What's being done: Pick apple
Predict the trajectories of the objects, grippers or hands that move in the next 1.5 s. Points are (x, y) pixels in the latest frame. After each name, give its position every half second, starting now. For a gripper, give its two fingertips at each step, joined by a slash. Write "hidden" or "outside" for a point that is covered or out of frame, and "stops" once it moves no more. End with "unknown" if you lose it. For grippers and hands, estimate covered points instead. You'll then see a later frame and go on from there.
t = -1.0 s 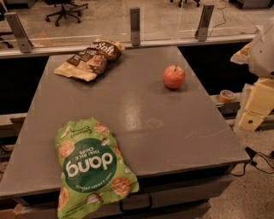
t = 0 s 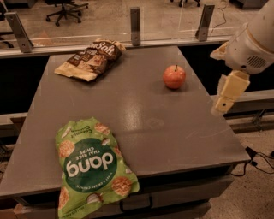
robot gripper: (216, 113)/(211, 56) (195, 104)/(197, 56) (179, 98)/(185, 61) (171, 95)/(176, 67)

